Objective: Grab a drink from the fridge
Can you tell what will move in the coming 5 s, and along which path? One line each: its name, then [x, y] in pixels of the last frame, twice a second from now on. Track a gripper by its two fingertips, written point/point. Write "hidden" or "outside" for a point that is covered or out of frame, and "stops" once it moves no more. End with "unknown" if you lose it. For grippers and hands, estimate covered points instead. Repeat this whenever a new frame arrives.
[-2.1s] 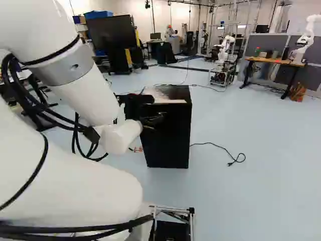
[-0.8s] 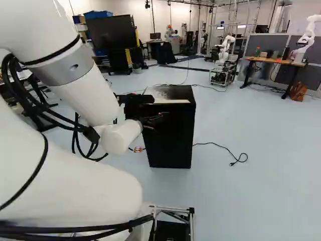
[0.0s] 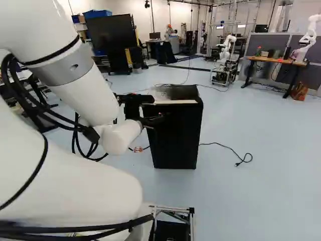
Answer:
black mini fridge door: [174, 135] [180, 135] [186, 135] [192, 135] [195, 136] stops
robot's right gripper: [139, 114]/[161, 114] [139, 114]/[161, 114] [139, 114]/[161, 114] [139, 114]/[161, 114] [139, 114]/[161, 114] [139, 114]/[161, 114] [140, 112]/[162, 114] [140, 107]/[162, 110] [141, 106]/[161, 109] [144, 107]/[163, 111] [151, 108]/[168, 114]

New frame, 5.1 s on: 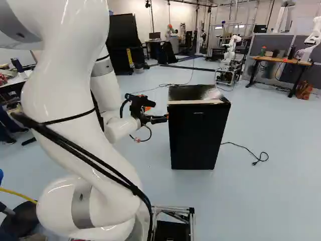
robot's right gripper: [153, 108]/[170, 114] [157, 109]/[174, 115] [159, 111]/[174, 117] [159, 109]/[174, 116] [159, 108]/[174, 114] [161, 107]/[175, 114] [163, 107]/[177, 114] [165, 106]/[179, 113] [168, 105]/[182, 113] [169, 106]/[183, 114] [171, 107]/[185, 115]

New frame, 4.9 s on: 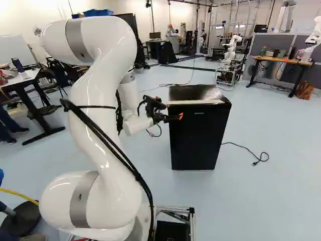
black mini fridge door: [197, 136] [198, 141] [200, 145] [201, 146] [203, 148] [206, 150] [211, 153] [216, 155] [217, 156] [218, 156] [221, 156]
robot's right gripper: [170, 107]/[184, 115] [171, 110]/[186, 118] [175, 114]/[189, 123] [180, 119]/[195, 130] [186, 125]/[201, 138] [194, 131]/[209, 147] [203, 138]/[218, 158] [204, 138]/[219, 158] [210, 138]/[224, 159] [218, 137]/[231, 159] [230, 137]/[242, 160]

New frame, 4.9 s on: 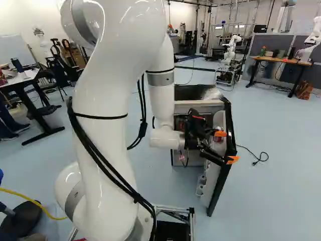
black mini fridge door: [219, 156] [228, 157] [236, 158] [244, 158] [249, 157] stops
robot's right gripper: [227, 137]/[240, 160] [239, 137]/[251, 161] [252, 137]/[262, 162] [264, 137]/[274, 162] [276, 137]/[285, 163] [278, 138]/[287, 165] [261, 131]/[278, 155] [240, 123]/[260, 142] [217, 120]/[238, 133] [203, 120]/[223, 129] [190, 122]/[210, 127]

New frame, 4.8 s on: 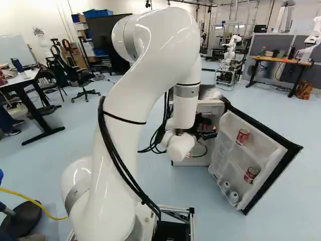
robot's right gripper: [195, 121]/[215, 128] [183, 123]/[203, 127] [179, 125]/[198, 128] [181, 127]/[198, 130] [182, 128]/[199, 131] [183, 129]/[199, 131] [185, 129]/[200, 130] [186, 128]/[202, 129] [189, 129]/[204, 130] stops

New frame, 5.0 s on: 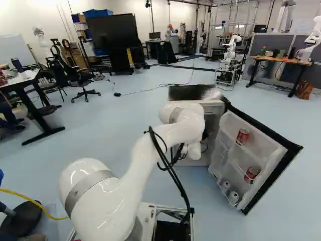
robot's right gripper: [190, 129]/[205, 130] [190, 126]/[205, 127] [190, 126]/[204, 126] [190, 126]/[204, 126] [195, 125]/[200, 125] [195, 123]/[200, 124] [196, 123]/[201, 123] [196, 123]/[202, 124] [194, 123]/[200, 124] [192, 123]/[199, 124] [190, 122]/[197, 123]

